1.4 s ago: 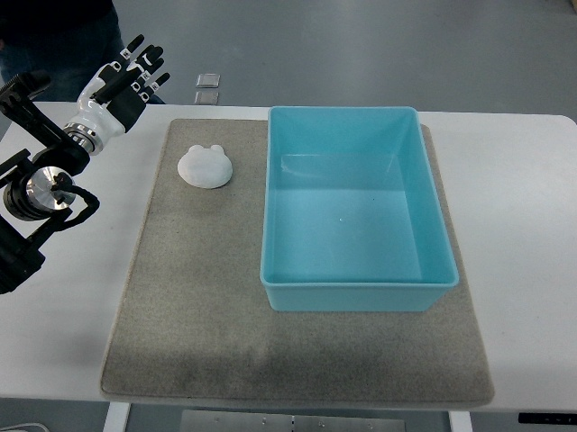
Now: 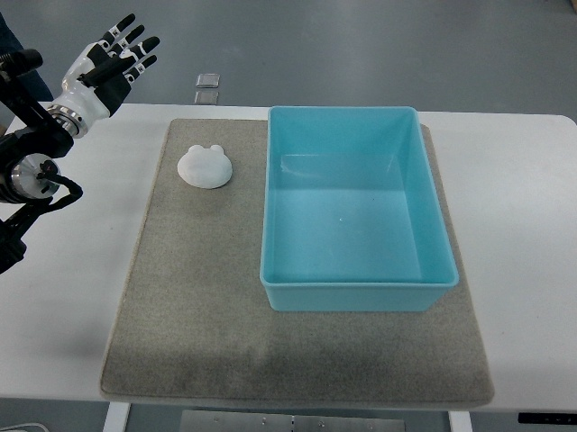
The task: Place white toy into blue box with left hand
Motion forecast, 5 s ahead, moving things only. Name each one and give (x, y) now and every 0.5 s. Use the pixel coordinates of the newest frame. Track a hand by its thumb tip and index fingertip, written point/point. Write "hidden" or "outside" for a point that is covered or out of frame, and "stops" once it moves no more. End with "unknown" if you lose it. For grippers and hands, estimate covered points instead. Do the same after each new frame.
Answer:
white plush toy: (205, 166) (205, 166) (205, 166) (205, 166) (205, 166) (205, 166) (205, 166) (196, 167) (212, 121) (258, 143) (309, 187)
black and white robot hand: (158, 41)/(133, 16) (159, 65)/(141, 18) (165, 83)/(150, 23) (181, 129)/(183, 64) (195, 175)/(217, 108) (194, 184)/(222, 131) (195, 192)/(222, 146) (192, 182)/(205, 147) (209, 131)/(216, 96) (246, 154)/(267, 112) (287, 200)/(326, 148)

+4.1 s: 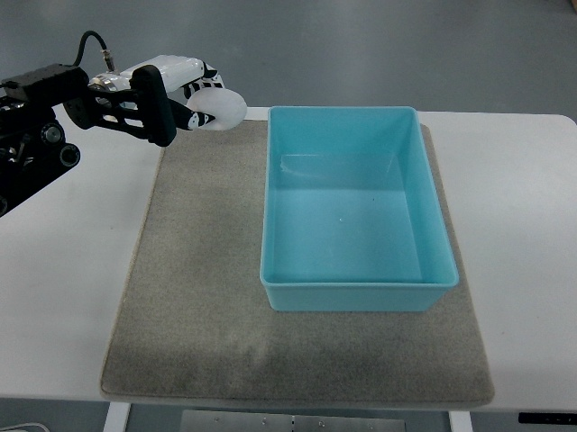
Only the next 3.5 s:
white plush toy: (217, 108) (268, 152) (320, 196) (349, 221) stops
black and white robot hand: (214, 118)/(221, 83) (254, 163)/(280, 119) (295, 209)/(338, 155) (316, 210)/(363, 141) (294, 98)/(297, 19) (222, 39)/(193, 6) (176, 44)/(150, 27) (139, 49)/(116, 44)

